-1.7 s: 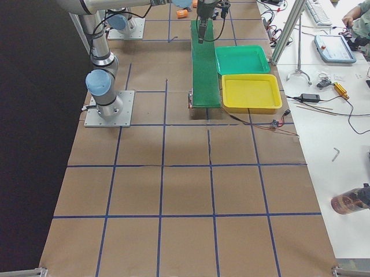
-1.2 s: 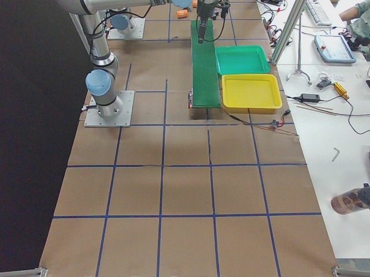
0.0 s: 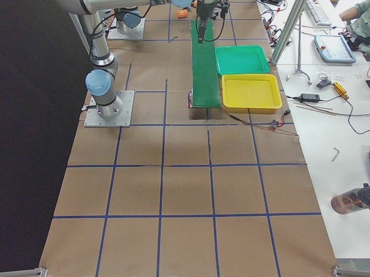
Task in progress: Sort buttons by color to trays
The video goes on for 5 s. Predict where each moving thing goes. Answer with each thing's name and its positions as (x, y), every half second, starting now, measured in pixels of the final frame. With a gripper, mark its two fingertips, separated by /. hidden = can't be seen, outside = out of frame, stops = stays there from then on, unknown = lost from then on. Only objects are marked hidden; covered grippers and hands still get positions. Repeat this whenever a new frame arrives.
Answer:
orange cylinder: (182, 14) (182, 14) (182, 14) (184, 13) hidden hidden hidden hidden hidden hidden (202, 38)
robot's left gripper: (190, 3)/(192, 8) (184, 11)/(186, 15) (182, 14)/(183, 18) (183, 14)/(184, 17) (195, 11)/(194, 14) (200, 16)/(196, 18) (201, 20)/(195, 20) (203, 23)/(196, 23) (206, 22)/(194, 22) (206, 12)/(195, 14) (198, 1)/(190, 4)
robot's right gripper: (202, 31)/(200, 43) (202, 31)/(200, 43) (202, 31)/(200, 43) (202, 31)/(200, 43) (202, 32)/(200, 43) (201, 32)/(199, 44) (196, 35)/(201, 47) (189, 41)/(200, 52) (186, 43)/(201, 48) stops

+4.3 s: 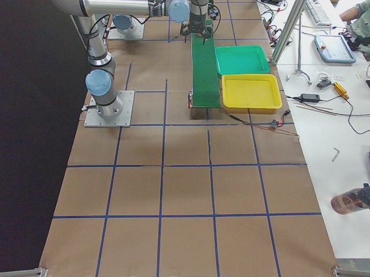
orange cylinder: hidden (201, 37) (202, 40) (202, 44) (202, 49) (202, 53) (203, 57) (203, 62) (203, 67) (203, 72) (203, 78)
robot's left gripper: (207, 16)/(195, 17) (202, 3)/(193, 7) (191, 1)/(187, 5) (189, 3)/(188, 8) (187, 8)/(187, 12) (186, 8)/(186, 10) (192, 4)/(191, 6) (202, 10)/(199, 11) (205, 19)/(201, 19) (203, 24)/(199, 24) (206, 24)/(196, 23)

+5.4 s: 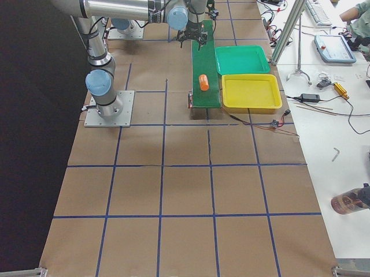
orange cylinder: (203, 83) (204, 89) (204, 95) (206, 110) (207, 126) stops
yellow push button: hidden hidden (202, 42) (202, 46) (202, 50) (203, 54) (203, 59) (203, 63) (206, 68) (215, 74) (226, 82)
yellow push button: hidden hidden hidden hidden hidden hidden hidden (201, 6) (203, 7) (203, 14) (202, 24)
robot's left gripper: (208, 16)/(196, 17) (205, 6)/(195, 8) (202, 4)/(191, 5) (203, 7)/(193, 6) (206, 10)/(195, 9) (206, 13)/(197, 11) (204, 12)/(199, 12) (203, 8)/(198, 7) (205, 14)/(200, 14) (204, 24)/(199, 24) (207, 22)/(197, 23)
robot's right gripper: (182, 47)/(198, 50) (182, 47)/(198, 50) (188, 47)/(204, 48) (189, 50)/(205, 50) (192, 54)/(208, 54) (193, 53)/(207, 53) (195, 57)/(209, 56) (199, 64)/(212, 62) (204, 68)/(210, 68) (211, 70)/(216, 69) (229, 73)/(235, 72)

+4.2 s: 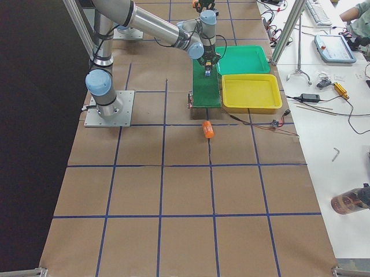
yellow push button: (208, 69) (219, 77) (230, 84) (234, 89) stops
yellow push button: (203, 8) (202, 18) (201, 28) hidden hidden hidden hidden (202, 53) (203, 58) (203, 63) (212, 68)
robot's left gripper: (205, 18)/(200, 18) (203, 25)/(198, 25) (210, 18)/(199, 20) (218, 11)/(207, 13) (219, 14)/(209, 16) (217, 17)/(207, 18) (215, 18)/(210, 18) (213, 15)/(208, 16) (204, 24)/(199, 24) (205, 27)/(196, 27) (210, 17)/(198, 19)
robot's right gripper: (206, 69)/(211, 69) (216, 69)/(221, 68) (232, 79)/(238, 77) (230, 79)/(244, 75) (216, 63)/(231, 61) (201, 56)/(216, 56) (196, 49)/(210, 50) (194, 49)/(207, 50) (197, 56)/(210, 56) (200, 63)/(209, 64) (204, 69)/(210, 69)

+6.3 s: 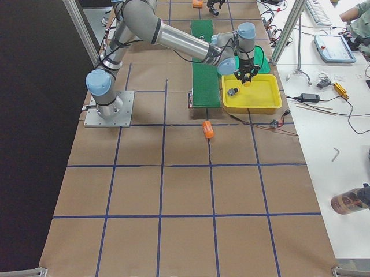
yellow push button: (247, 80) (247, 85) (248, 89) stops
green push button: (202, 40) (202, 45) (202, 50) (203, 55) (203, 59) (203, 64) (206, 68) (210, 72) (216, 71) (225, 61) (230, 59)
green push button: (214, 13) (214, 11) (213, 10) hidden hidden hidden hidden hidden hidden (201, 46) (201, 49)
robot's left gripper: (219, 10)/(210, 13) (216, 14)/(210, 15) (215, 12)/(210, 13) (210, 14)/(205, 14) (202, 23)/(197, 23) (206, 25)/(197, 24) (211, 11)/(200, 12) outside outside (202, 1)/(196, 4) (200, 5)/(195, 7)
robot's right gripper: (243, 82)/(250, 81) (245, 80)/(258, 77) (230, 67)/(246, 66) (208, 57)/(223, 58) (196, 53)/(210, 54) (198, 62)/(212, 61) (198, 70)/(212, 70) (204, 77)/(210, 77) (214, 73)/(221, 72) (224, 62)/(231, 61) (227, 56)/(235, 55)

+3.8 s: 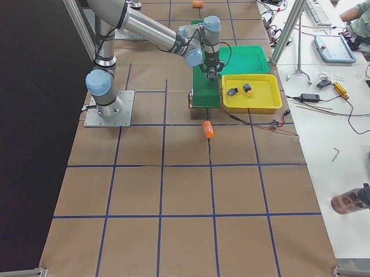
green push button: (212, 74) (222, 65) (229, 58) (231, 61) stops
green push button: hidden hidden (201, 47) (202, 52) (202, 57) (203, 62) (207, 65) (211, 68) (215, 71) (230, 62) (243, 55)
robot's left gripper: outside outside/(196, 2) (200, 5)/(195, 7) (200, 4)/(197, 6) (206, 5)/(201, 6) (209, 14)/(203, 14) (203, 23)/(197, 22) (203, 25)/(195, 24) (203, 12)/(191, 12) outside outside
robot's right gripper: (208, 77)/(215, 76) (222, 66)/(229, 65) (226, 58)/(233, 57) (226, 52)/(240, 50) (212, 49)/(226, 49) (198, 55)/(213, 56) (197, 67)/(211, 66) (200, 77)/(209, 77) (211, 75)/(218, 75) (227, 64)/(234, 63) (240, 58)/(246, 57)

